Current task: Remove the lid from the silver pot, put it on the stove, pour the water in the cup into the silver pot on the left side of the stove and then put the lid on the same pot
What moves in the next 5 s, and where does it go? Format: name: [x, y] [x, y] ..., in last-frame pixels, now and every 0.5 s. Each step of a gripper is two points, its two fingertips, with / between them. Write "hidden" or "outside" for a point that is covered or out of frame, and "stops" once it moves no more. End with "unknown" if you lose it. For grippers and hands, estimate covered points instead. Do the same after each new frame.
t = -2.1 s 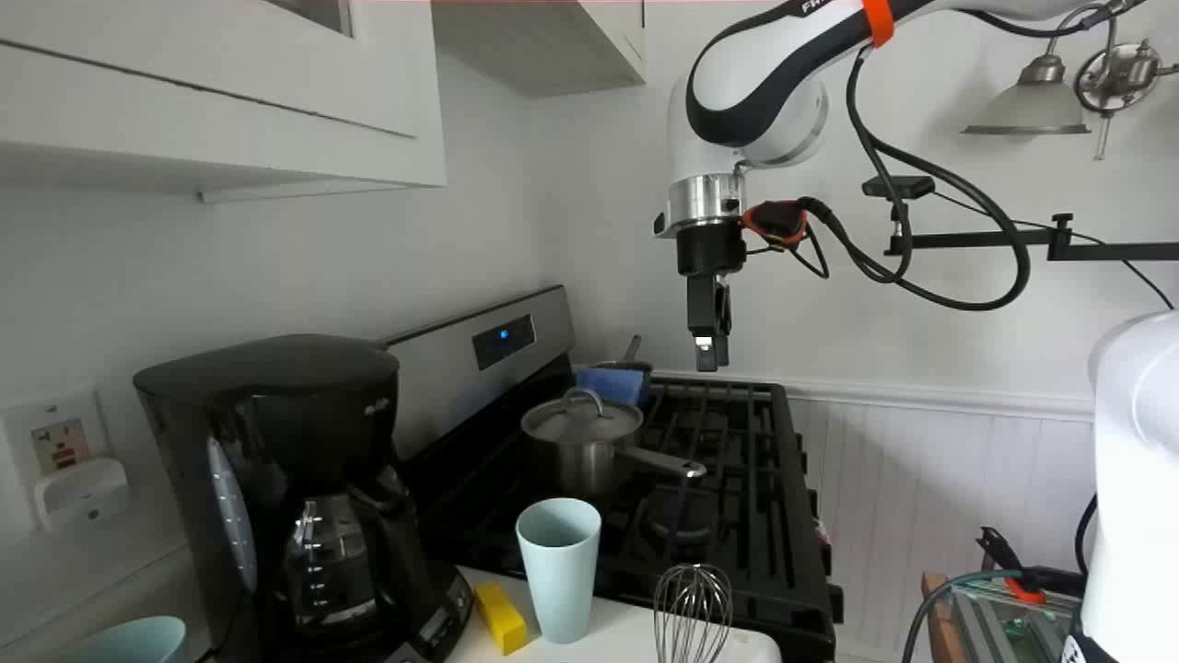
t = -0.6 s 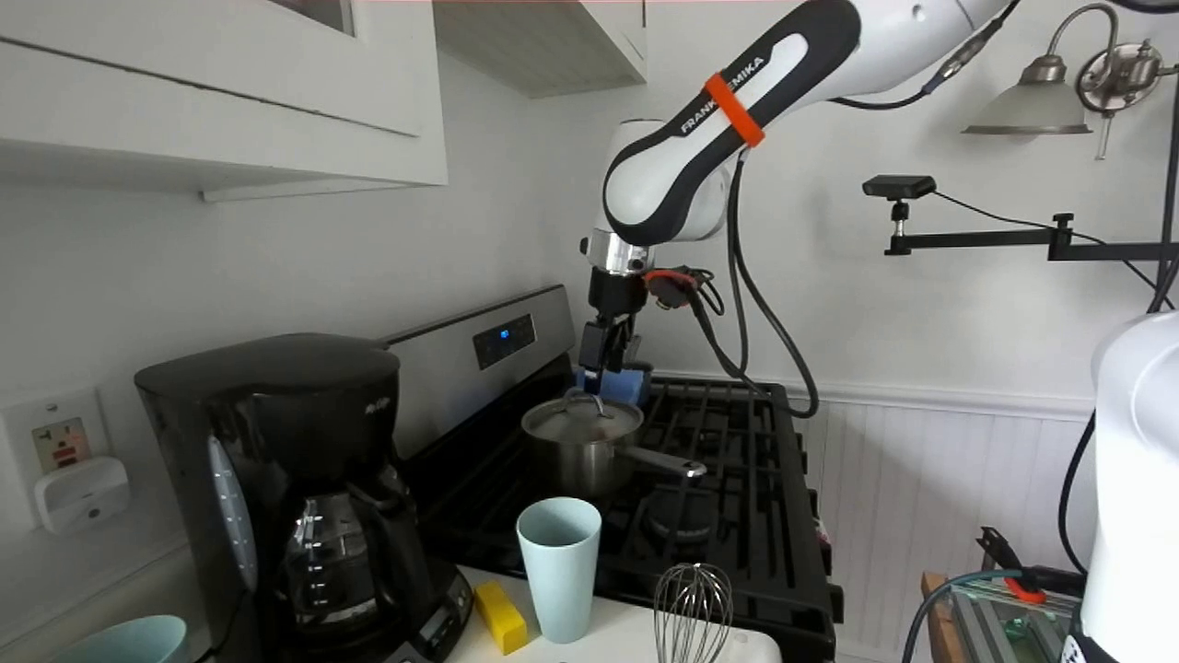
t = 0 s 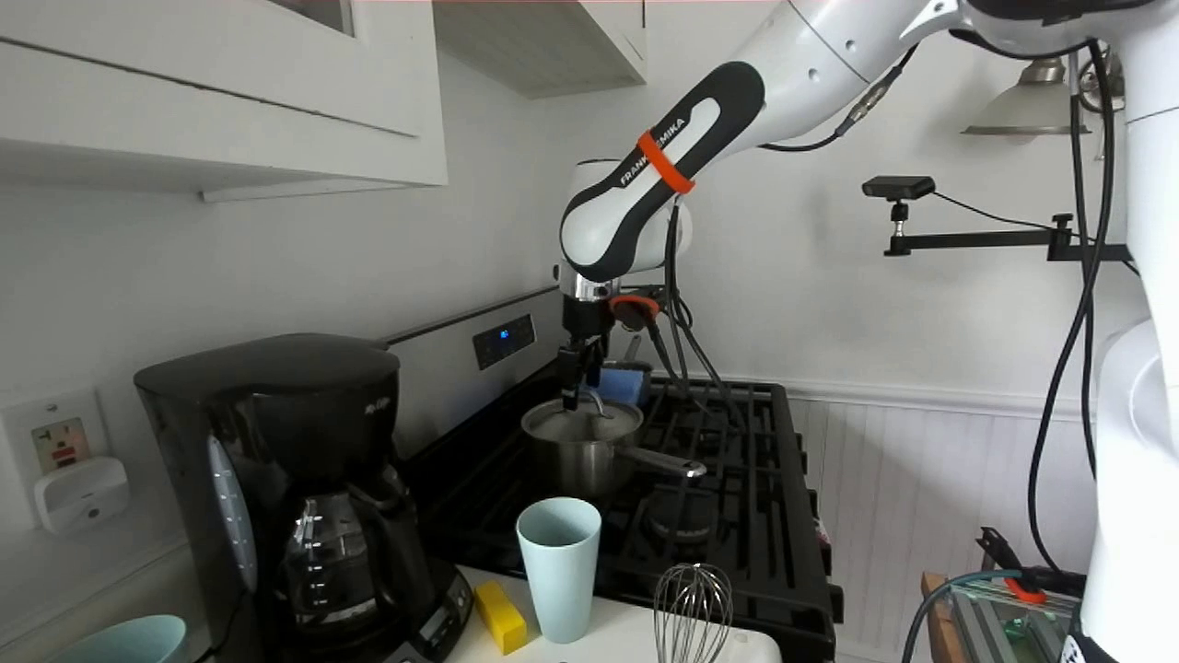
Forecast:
silver pot lid: [582, 418] [582, 418] [583, 414] [591, 395] [611, 364] [624, 364] [669, 357] [704, 370] [704, 377] [706, 390] [709, 405]
gripper: [592, 385]/[571, 407] [589, 400]/[579, 411] [586, 405]/[584, 407] [594, 386]/[592, 387] [621, 353]/[619, 354] [628, 357]/[626, 358] [676, 347]/[673, 348] [708, 363]/[704, 364] [708, 370]/[705, 371] [719, 388]/[716, 389] [717, 400]/[714, 401]

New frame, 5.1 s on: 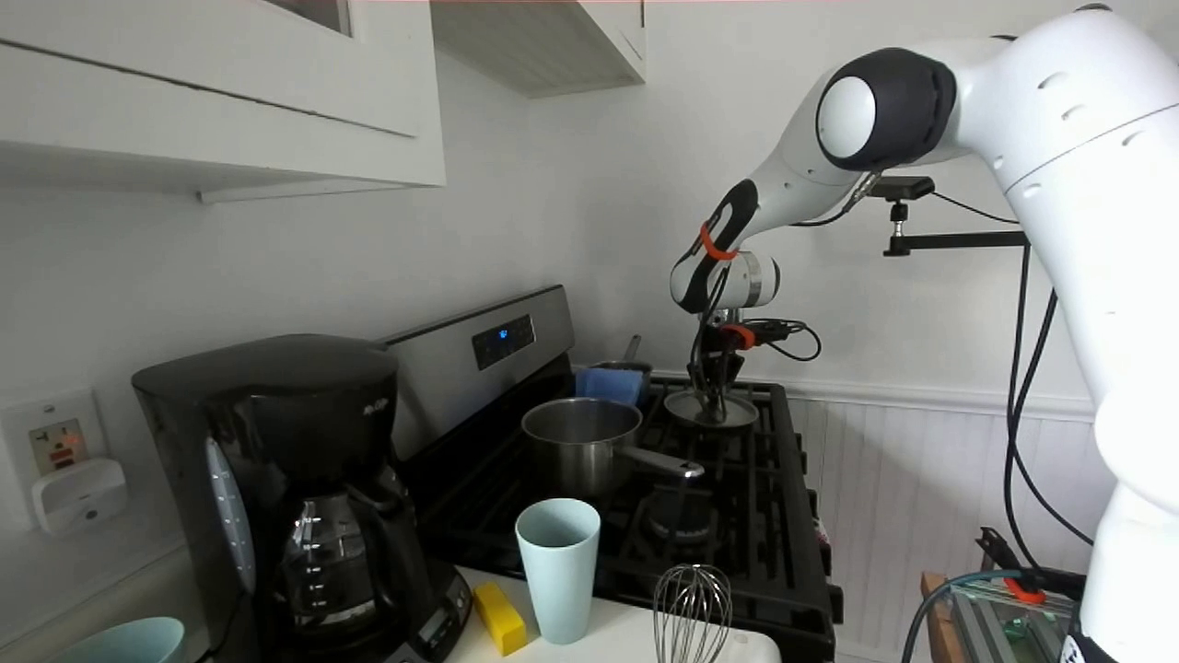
gripper: [716, 402]/[713, 403] [713, 402]/[702, 405] [713, 380]/[685, 386] [712, 367]/[679, 373] [719, 382]/[692, 388] [716, 388]/[693, 395] [685, 410]/[657, 410] [634, 442]/[613, 445] [607, 468]/[581, 476] [601, 483]/[553, 490] [599, 494]/[539, 500]

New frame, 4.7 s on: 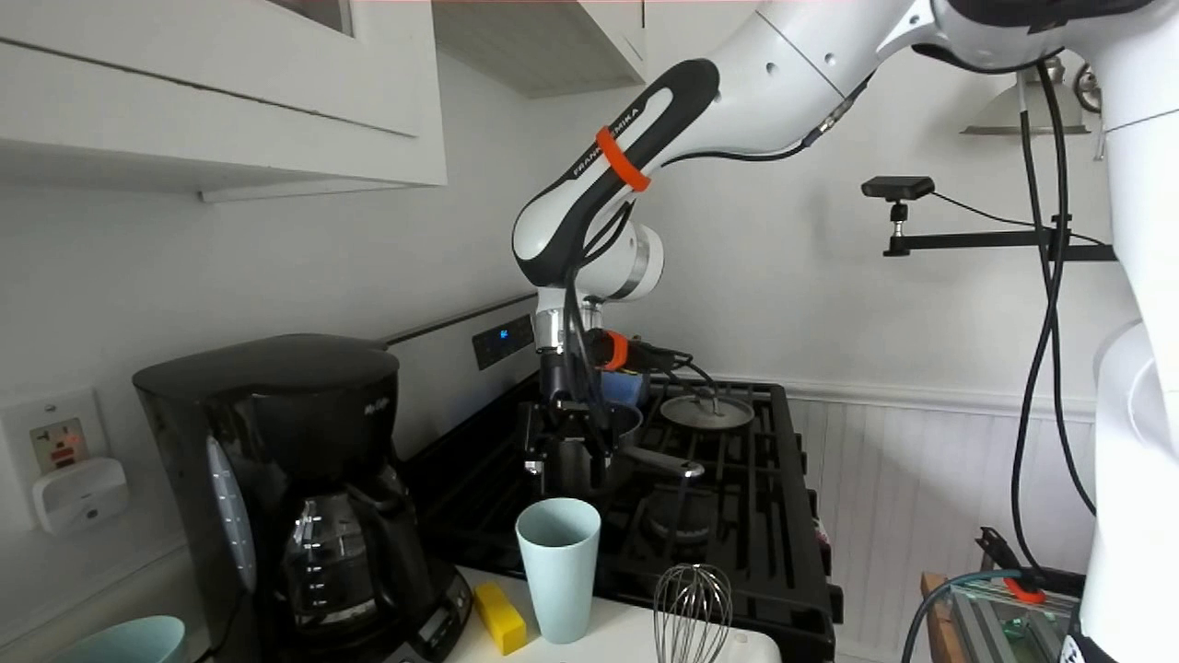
light blue cup: [560, 565] [560, 565] [560, 565] [561, 567] [562, 569] [562, 569] [562, 569] [561, 569] [561, 566] [563, 537] [567, 462]
gripper: [599, 487]/[546, 493] [598, 498]/[537, 504] [604, 511]/[538, 520] [610, 524]/[540, 535] [586, 497]/[520, 501] [579, 464]/[526, 466] [588, 483]/[560, 493] [568, 501]/[562, 513] [566, 519]/[565, 522] [562, 508]/[562, 509] [566, 409]/[566, 410]

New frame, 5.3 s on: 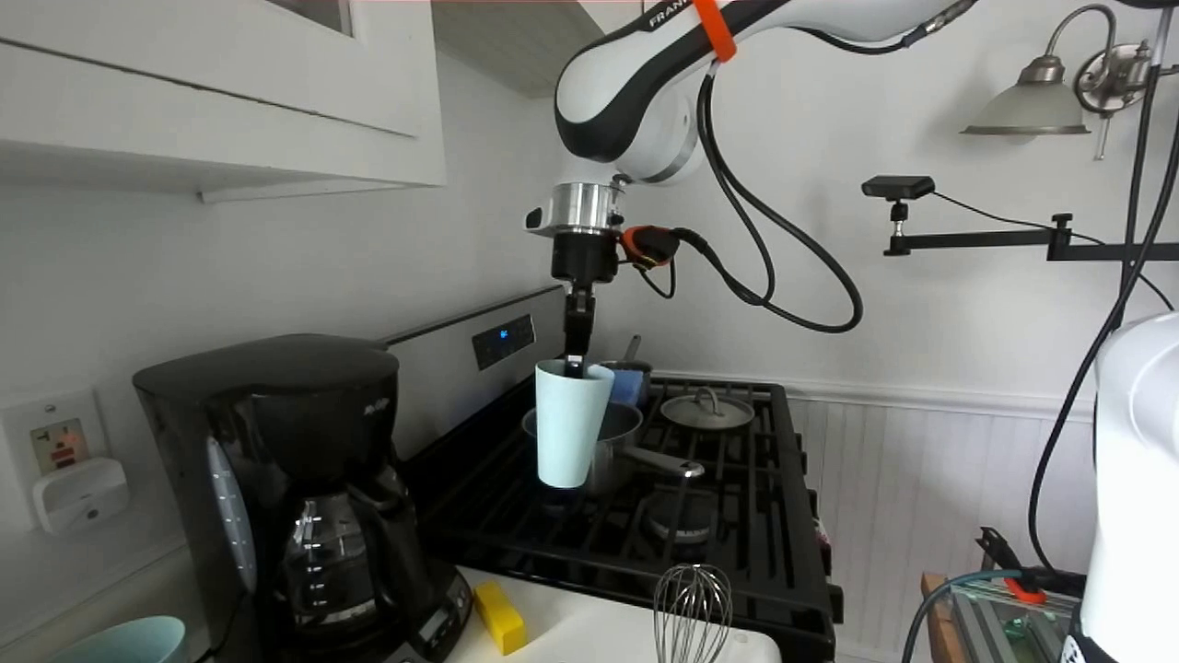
light blue cup: [569, 422] [571, 386] [573, 349] [577, 322] [584, 325] [583, 322] [583, 318] [580, 316] stops
gripper: [575, 384]/[575, 384] [561, 353]/[561, 354] [568, 304]/[569, 305] [577, 291]/[577, 293] [583, 299]/[583, 300] [579, 293]/[579, 295] [583, 295]/[582, 297] [582, 292]/[581, 294] stops

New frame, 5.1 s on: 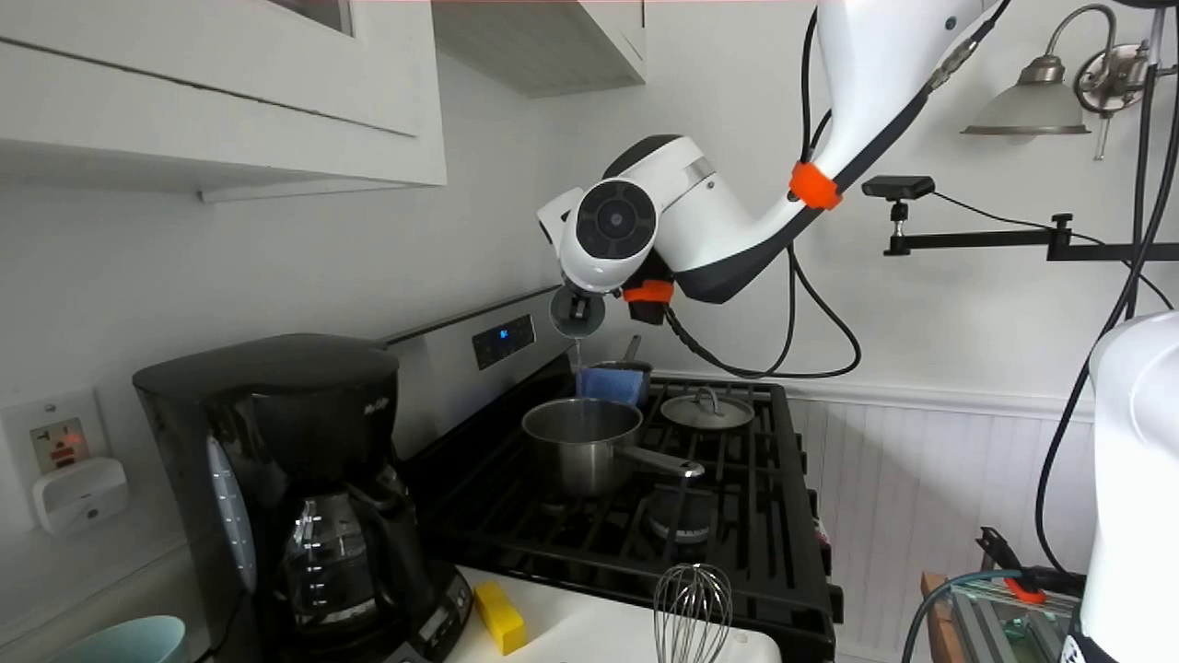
light blue cup: [577, 311] [583, 312] [588, 322] [580, 336] [574, 352] [584, 378] [594, 409] [613, 457] [612, 502] [600, 539] [589, 575]
gripper: [579, 285]/[578, 287] [585, 288]/[584, 290] [592, 300]/[591, 302] [590, 315]/[589, 317] [579, 320]/[578, 322] [575, 336]/[575, 337] [594, 367]/[594, 368] [604, 413]/[605, 414] [606, 456]/[606, 458] [585, 497]/[586, 499] [579, 524]/[580, 526]

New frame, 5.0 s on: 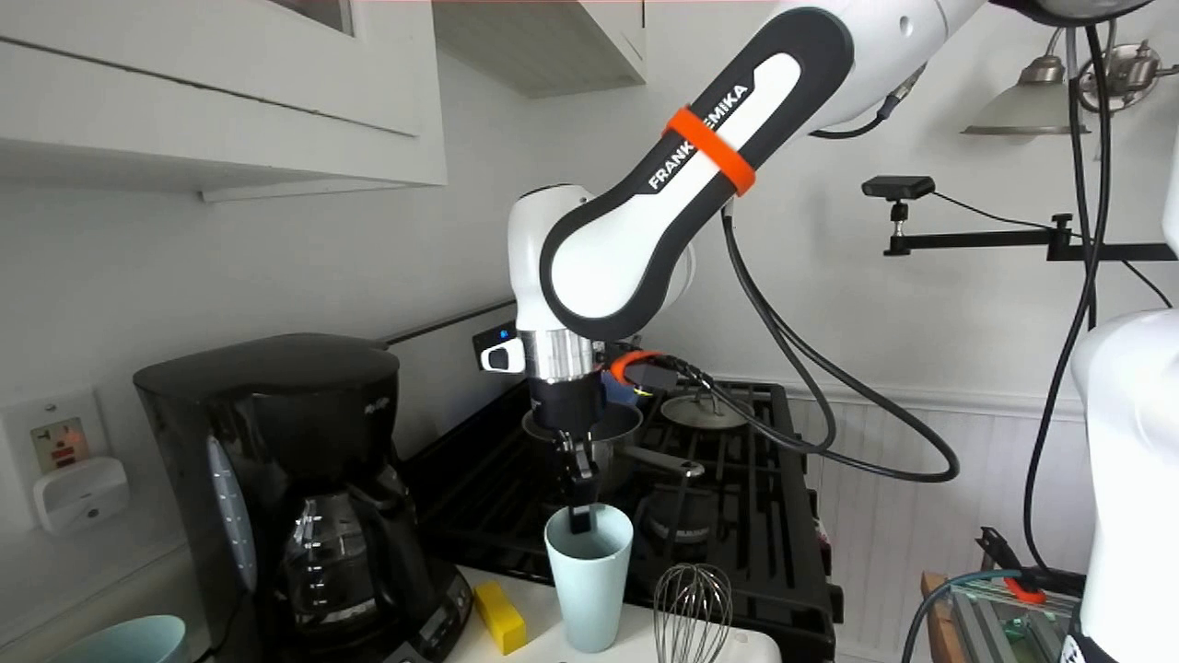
gripper: [579, 524]/[580, 526] [573, 512]/[582, 532] [554, 442]/[564, 475] [585, 341]/[578, 361] [664, 308]/[645, 325] [694, 312]/[672, 332] [716, 339]/[687, 356] [717, 364]/[685, 379] [726, 377]/[695, 393] [730, 390]/[706, 402] [716, 401]/[709, 404]

